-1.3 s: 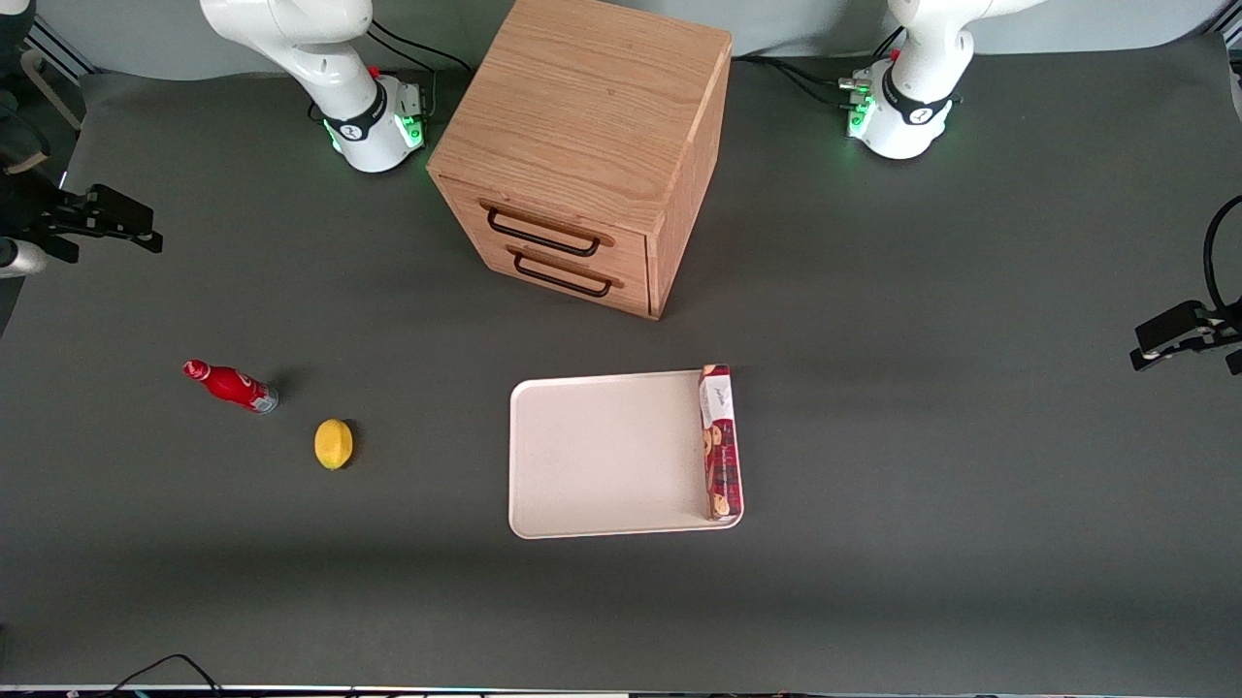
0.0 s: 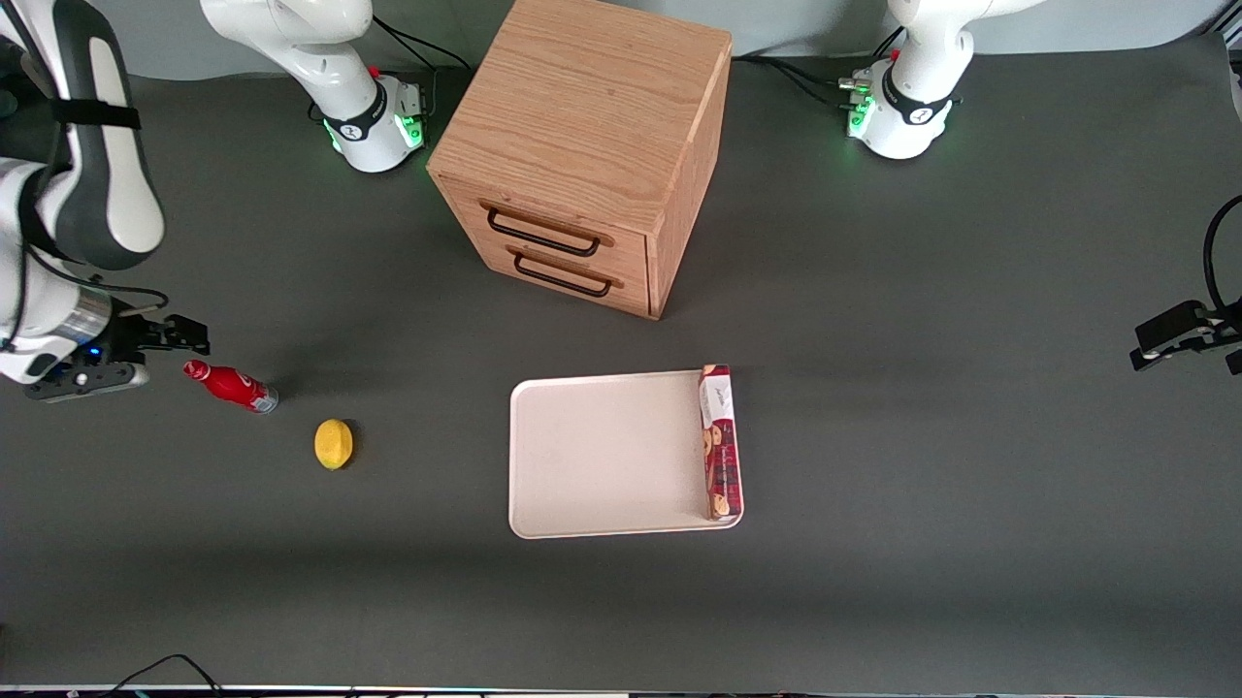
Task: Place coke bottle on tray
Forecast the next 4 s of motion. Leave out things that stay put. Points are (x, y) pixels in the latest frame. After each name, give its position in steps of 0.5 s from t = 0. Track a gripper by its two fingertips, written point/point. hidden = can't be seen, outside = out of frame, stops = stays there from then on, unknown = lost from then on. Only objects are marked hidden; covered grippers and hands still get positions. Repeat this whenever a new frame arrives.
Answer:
red coke bottle: (233, 386) (233, 386) (224, 379) (213, 358) (246, 341) (380, 377) (514, 414) (545, 418) (543, 415)
left gripper: (208, 347)/(151, 370) (229, 366)/(197, 384) (210, 361)/(187, 374) (193, 334)/(169, 350) (220, 306)/(195, 325) (371, 355)/(346, 374) (521, 405)/(498, 422) (488, 343)/(467, 361) (427, 279)/(408, 299)

